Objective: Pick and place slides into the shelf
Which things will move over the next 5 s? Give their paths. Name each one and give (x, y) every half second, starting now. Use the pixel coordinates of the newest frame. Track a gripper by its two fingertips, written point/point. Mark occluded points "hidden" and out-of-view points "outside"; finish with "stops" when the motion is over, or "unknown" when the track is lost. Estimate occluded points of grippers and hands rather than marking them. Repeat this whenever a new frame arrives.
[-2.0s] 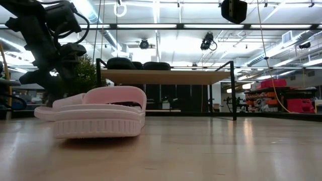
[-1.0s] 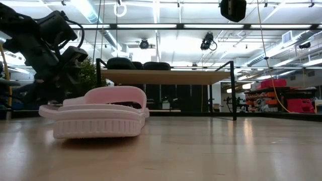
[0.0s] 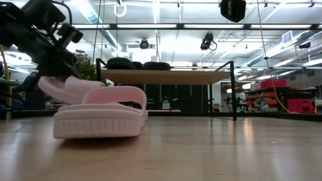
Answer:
pink slide sandal: (91, 100) (105, 74) (120, 49) (135, 23) (154, 17) (178, 16) (193, 30) (197, 48) (194, 55) (191, 57) (189, 59)
robot's left gripper: (81, 79)/(81, 79) (86, 46)/(87, 45) (96, 24)/(97, 24) (127, 4)/(127, 4) outside outside (192, 10)/(192, 9) (199, 37)/(199, 37) (195, 43)/(195, 42) (194, 44)/(194, 43) (191, 46)/(191, 46)

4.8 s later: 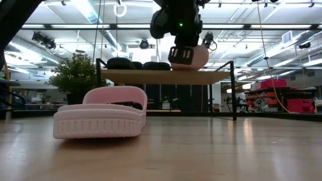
robot's left gripper: (192, 45)/(192, 45) (189, 48)/(189, 47) (187, 50)/(188, 50) (188, 52)/(188, 51) (187, 53)/(188, 52) (187, 54)/(187, 52) (187, 55)/(188, 49) (187, 56)/(190, 46) (189, 55)/(190, 45) stops

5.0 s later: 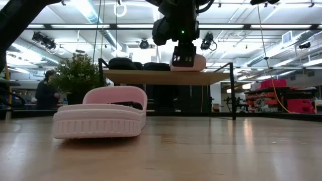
robot's left gripper: (187, 55)/(188, 44) (187, 55)/(188, 43) (187, 54)/(189, 38) (186, 55)/(188, 39) (185, 56)/(187, 39) (187, 55)/(188, 38) (187, 54)/(189, 36) (195, 54)/(194, 38) (194, 57)/(195, 41) (189, 51)/(190, 39) (184, 50)/(187, 38)

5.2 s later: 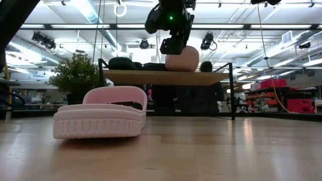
pink slide sandal: (182, 59) (181, 60) (180, 60) (182, 61) (184, 62) (185, 62) (186, 60) (185, 61) (186, 63) stops
robot's left gripper: (183, 52)/(186, 40) (181, 54)/(184, 43) (181, 51)/(185, 39) (185, 57)/(189, 44) (189, 58)/(191, 48) (188, 59)/(190, 50) (190, 53)/(190, 51) (188, 55)/(189, 50) (191, 58)/(193, 49) (194, 60)/(196, 50) (197, 58)/(200, 49)

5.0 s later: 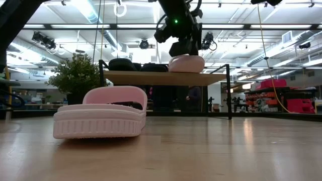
pink slide sandal: (103, 114) (103, 114) (103, 114) (103, 114) (103, 114) (103, 114) (103, 114) (103, 114) (103, 113) (106, 111) (112, 91)
robot's left gripper: (197, 58)/(200, 49) (184, 31)/(190, 23) (166, 3)/outside outside outside outside (102, 40)/(105, 50) (95, 68)/(101, 78) (102, 90)/(108, 102) (117, 94)/(122, 101) (120, 98)/(121, 98)
robot's right gripper: (253, 2)/(253, 2) (253, 3)/(253, 3) outside outside outside outside stops

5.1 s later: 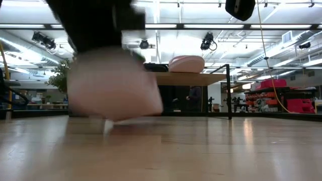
pink slide sandal: (114, 86) (126, 6) hidden hidden hidden hidden hidden hidden hidden hidden hidden
robot's left gripper: (120, 89)/(120, 89) (117, 5)/(118, 5) outside outside outside outside outside outside outside outside outside

